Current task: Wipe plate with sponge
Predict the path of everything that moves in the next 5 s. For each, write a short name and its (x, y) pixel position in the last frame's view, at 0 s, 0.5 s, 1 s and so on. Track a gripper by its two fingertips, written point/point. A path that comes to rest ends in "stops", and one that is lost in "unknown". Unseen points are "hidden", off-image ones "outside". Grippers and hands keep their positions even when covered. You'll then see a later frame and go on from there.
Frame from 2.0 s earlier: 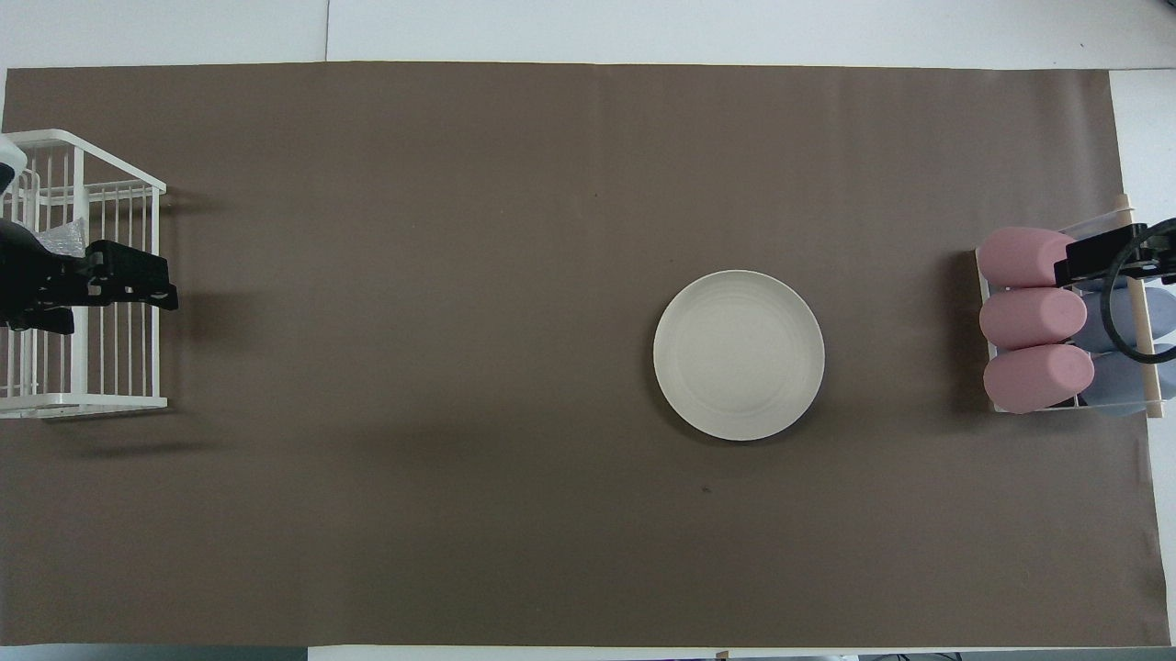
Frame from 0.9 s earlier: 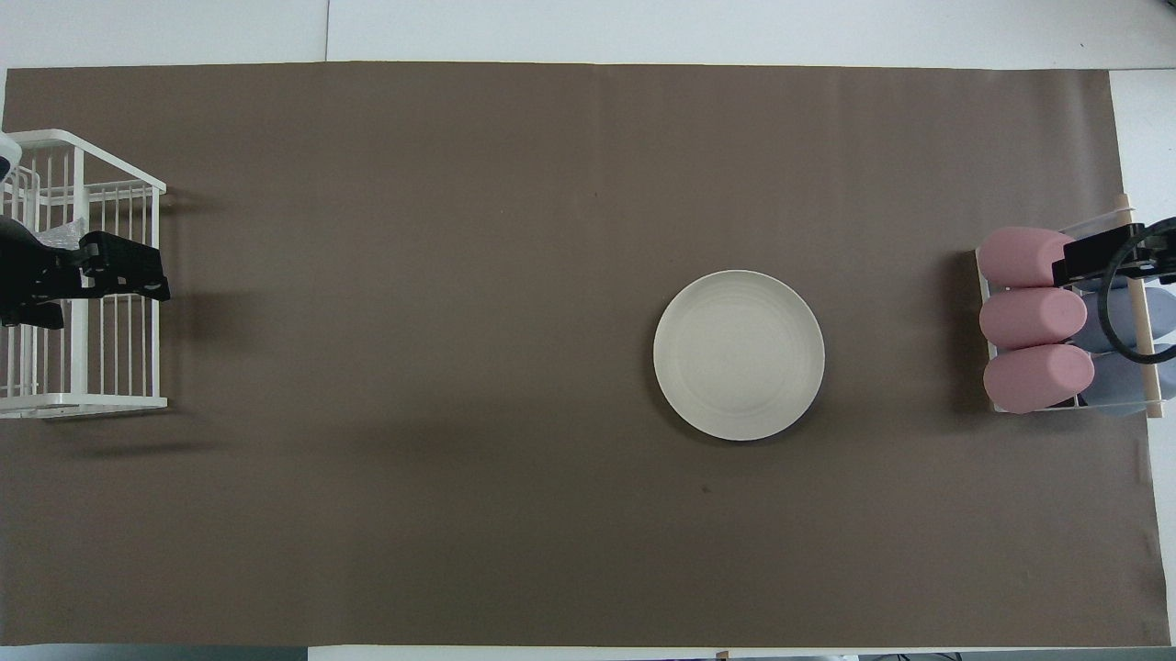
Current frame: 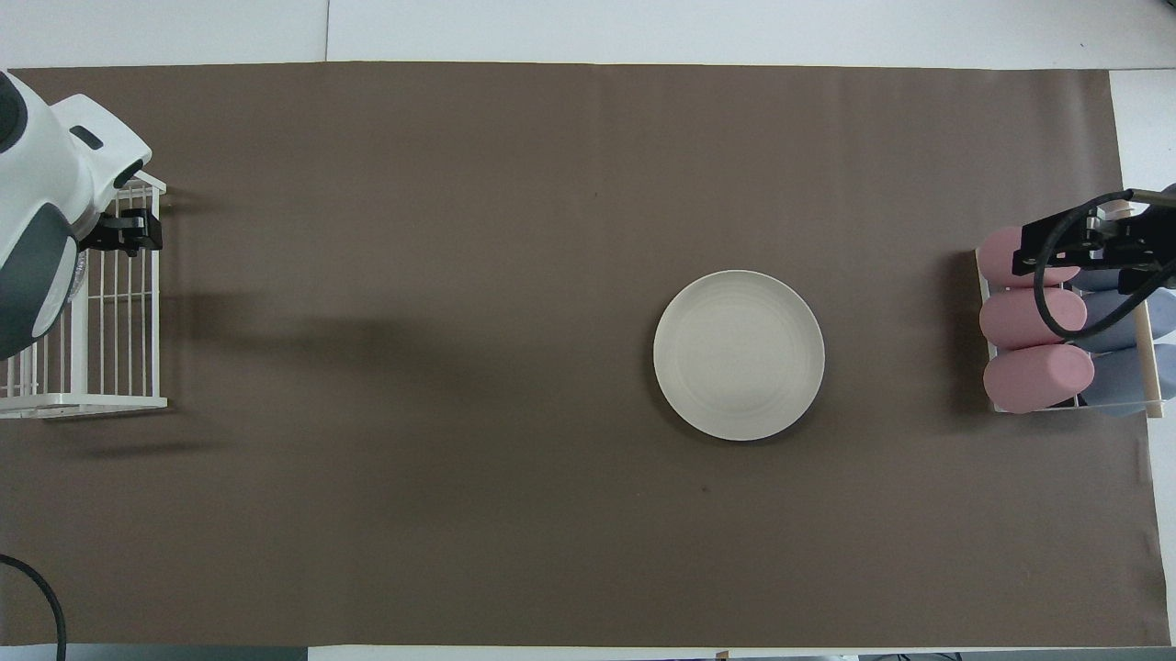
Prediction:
silver mesh sponge: hidden hidden hidden hidden hidden hidden (202, 263) (314, 277) (453, 333) (539, 373) (557, 387)
robot's left gripper: (121, 245)/(13, 246) (109, 244)/(7, 229) (108, 261)/(10, 246) (69, 257)/(48, 254) (27, 236)/(20, 235) (84, 240)/(77, 241) (189, 242)/(184, 244) (302, 258)/(300, 261) (436, 318)/(435, 321) (518, 358)/(518, 361) (545, 369)/(545, 371)
robot's right gripper: (1120, 280)/(1019, 262) (1087, 289)/(989, 256) (1059, 300)/(968, 249) (998, 304)/(915, 241) (953, 316)/(887, 236) (906, 353)/(860, 257) (876, 365)/(837, 266) (889, 365)/(850, 266) (823, 369)/(786, 270) (692, 362)/(669, 265) (611, 410)/(591, 313)

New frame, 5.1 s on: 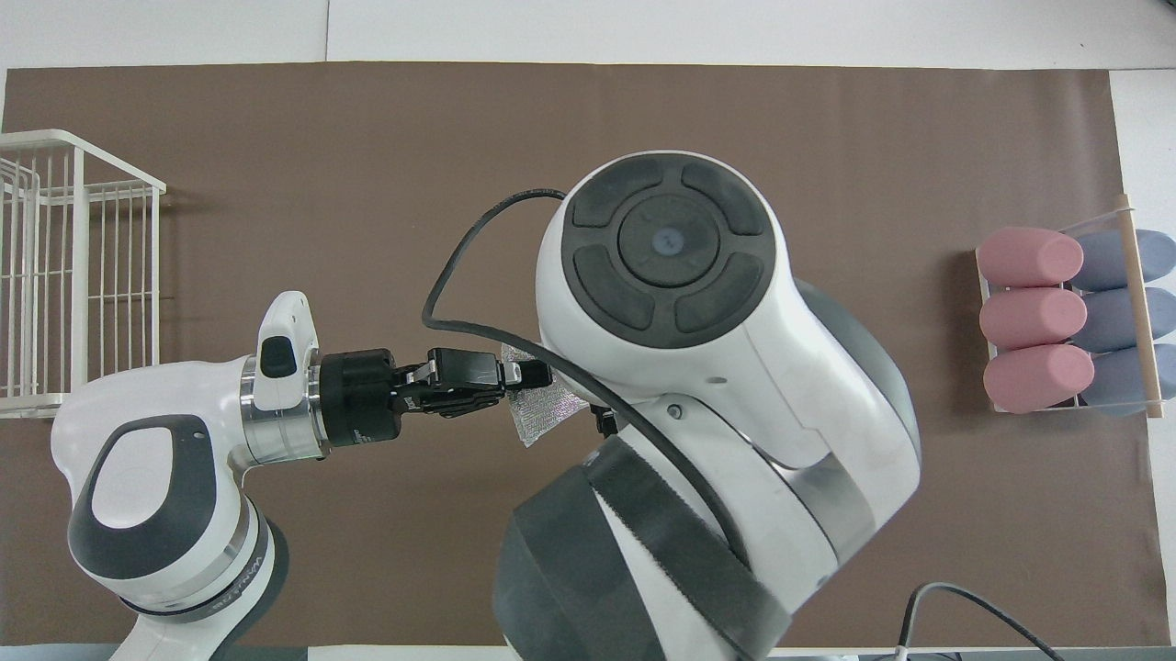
silver mesh sponge: (560, 389) (560, 389) (560, 391) (559, 391) (585, 368) (628, 342) (676, 362) (716, 365) (699, 371) (731, 368) (709, 373)
robot's left gripper: (545, 369)/(544, 371) (544, 370)/(544, 372) (544, 371)/(544, 373) (546, 373)/(545, 375) (547, 371)/(545, 377) (523, 354)/(517, 386) (457, 340)/(423, 370) (336, 350)/(274, 370) (221, 364)/(129, 376) (147, 360)/(36, 371) (165, 322)/(58, 333)
robot's right gripper: (609, 414)/(588, 316) (592, 421)/(573, 326) (585, 409)/(572, 343) (578, 385)/(575, 373) (581, 383)/(580, 375) (654, 321)/(653, 313) (694, 354)/(693, 348) (725, 361)/(724, 355) (709, 365)/(707, 359) (772, 353)/(770, 348) (710, 373)/(709, 368)

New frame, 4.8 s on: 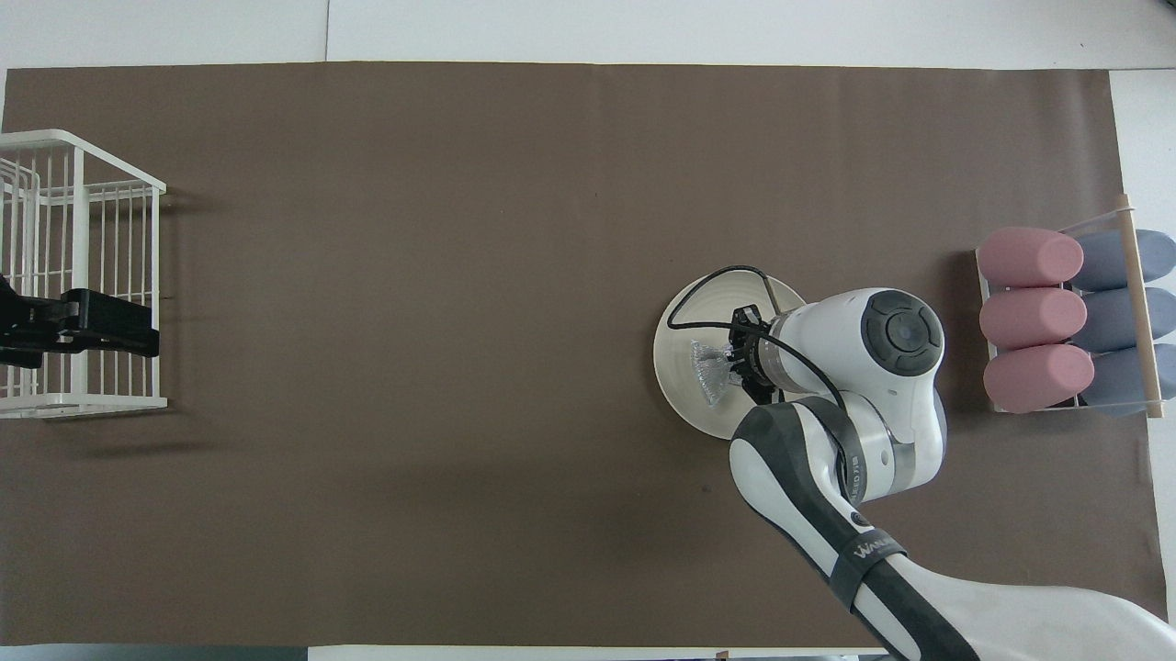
silver mesh sponge: (718, 371) (691, 378) (740, 364) (736, 368) (691, 381) (686, 383) (698, 403) (703, 406) (671, 393) (628, 393) (619, 395)
robot's left gripper: (146, 345)/(35, 356) (190, 298)/(91, 310) (192, 297)/(95, 309) (192, 297)/(95, 309) (195, 297)/(97, 308) (196, 291)/(98, 303) (231, 298)/(144, 314) (337, 299)/(288, 336) (510, 340)/(483, 377) (619, 399)/(588, 407) (601, 386)/(574, 392)
robot's right gripper: (732, 364)/(730, 359) (696, 375)/(694, 370) (759, 353)/(757, 348) (748, 358)/(746, 353) (703, 374)/(701, 369) (704, 365)/(703, 359) (738, 369)/(735, 361) (732, 402)/(730, 394) (718, 377)/(716, 369) (639, 394)/(638, 386) (642, 390)/(642, 381)

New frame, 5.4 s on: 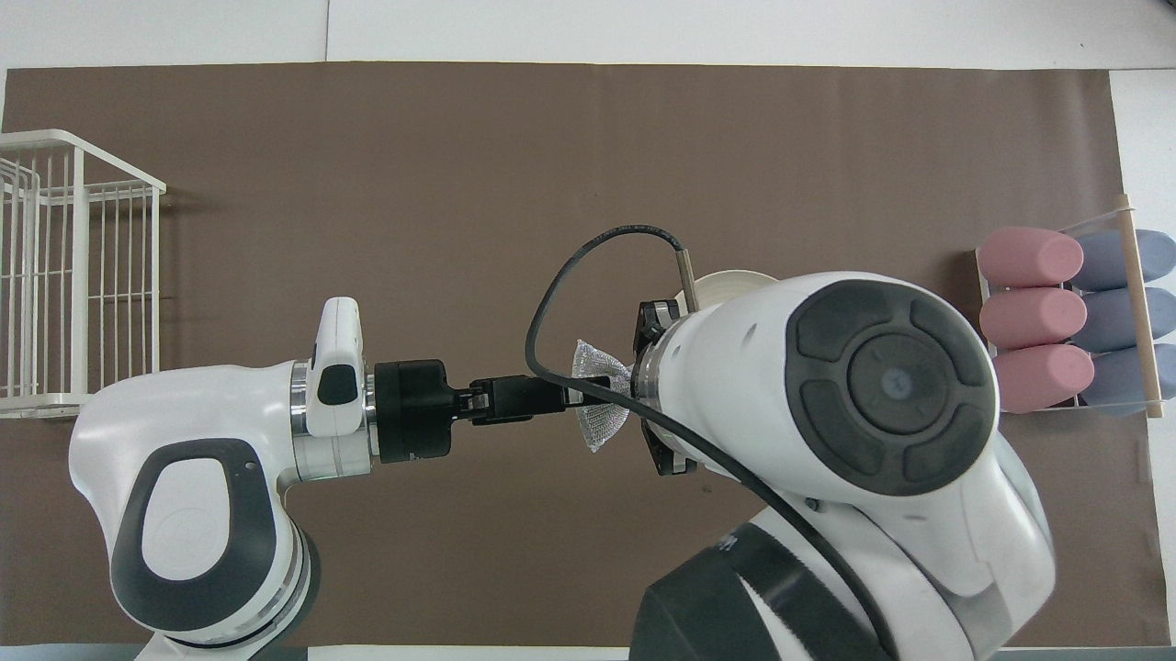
silver mesh sponge: (619, 395) (619, 395) (620, 394) (621, 389) (534, 371) (379, 363) (217, 359) hidden hidden hidden hidden
robot's left gripper: (605, 386)/(585, 390) (600, 389)/(599, 389) (600, 389)/(598, 389) (597, 386)/(595, 387) (516, 364)/(514, 365) (385, 354)/(382, 354) (224, 343)/(219, 343) (66, 294)/(61, 293) (24, 253)/(19, 253) (38, 242)/(34, 241) (48, 239)/(43, 238)
robot's right gripper: (642, 390)/(642, 381) (642, 389)/(642, 381) (643, 391)/(642, 378) (673, 408)/(652, 321) (855, 339)/(784, 270) (1027, 284)/(934, 259) (1052, 272)/(957, 266) (1036, 270)/(942, 271) (1067, 257)/(970, 263) (1075, 255)/(980, 262) (1094, 266)/(998, 270)

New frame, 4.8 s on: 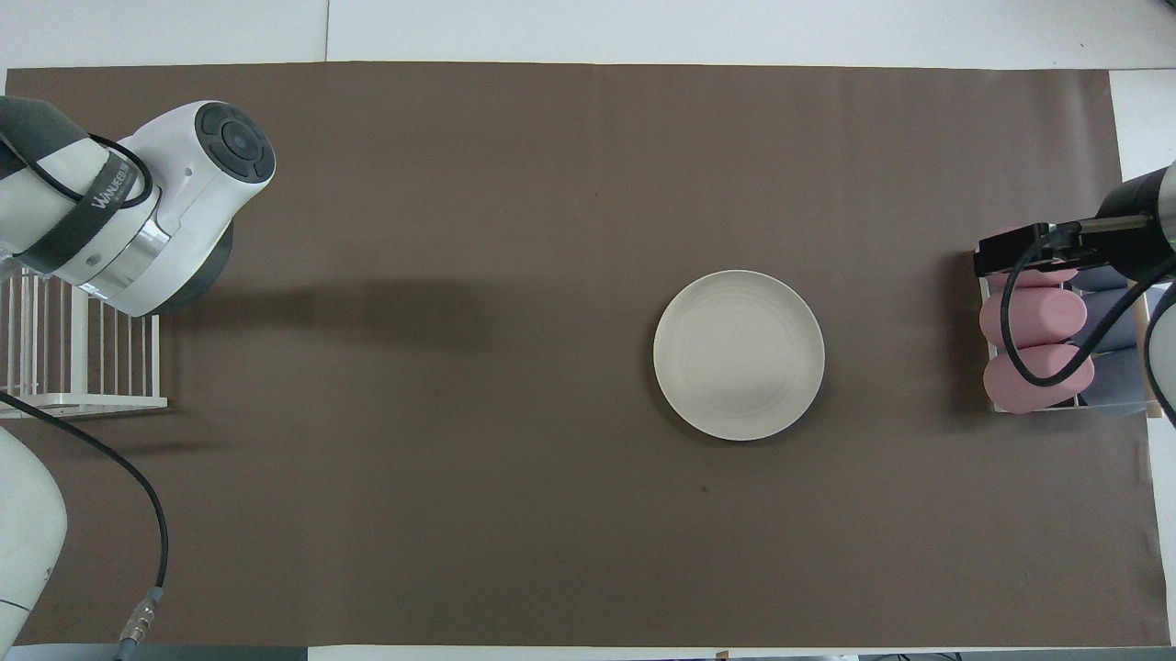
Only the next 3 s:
robot's left gripper: (43, 240)/(39, 239) (52, 241)/(33, 238) (84, 242)/(5, 233) (138, 237)/(40, 240) (160, 210)/(64, 241) (150, 264)/(50, 297) (184, 301)/(89, 319)
robot's right gripper: (1077, 259)/(982, 265) (1163, 257)/(1063, 254) (1169, 249)/(1069, 252) (1167, 249)/(1068, 253) (1165, 248)/(1065, 251) (1164, 249)/(1064, 248) (1164, 260)/(1063, 260)

